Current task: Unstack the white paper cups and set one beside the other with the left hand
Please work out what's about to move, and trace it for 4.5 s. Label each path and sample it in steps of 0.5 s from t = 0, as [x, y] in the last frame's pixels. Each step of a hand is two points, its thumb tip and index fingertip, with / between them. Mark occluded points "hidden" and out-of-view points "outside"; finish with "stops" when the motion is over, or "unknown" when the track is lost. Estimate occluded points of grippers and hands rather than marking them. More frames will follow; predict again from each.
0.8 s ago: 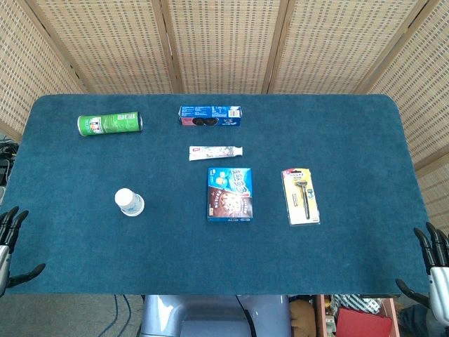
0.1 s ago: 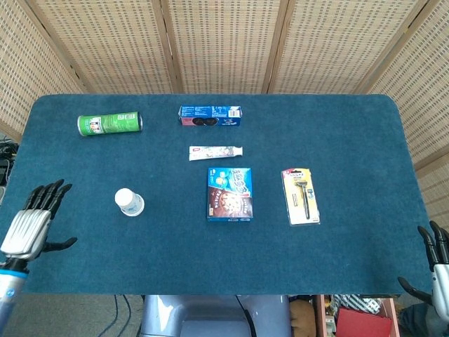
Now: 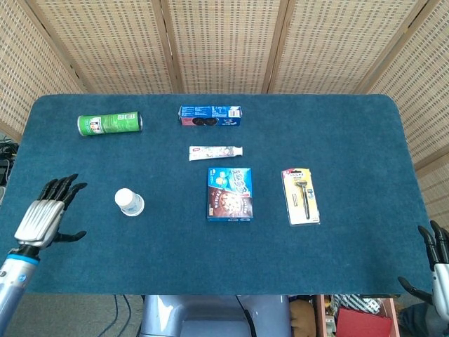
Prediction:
white paper cup: [130, 201] [130, 201] [130, 201] [130, 201] [130, 201] [128, 198] [124, 189] [138, 190] [150, 198] [152, 207]
left robot hand: [86, 232]/[86, 185] [110, 216]/[114, 180] [116, 210]/[119, 180] [120, 208]/[123, 182] [122, 207]/[125, 185] [120, 203]/[123, 184] [114, 196]/[118, 174] [128, 196]/[132, 175] [141, 203]/[145, 183] [139, 204]/[141, 171]

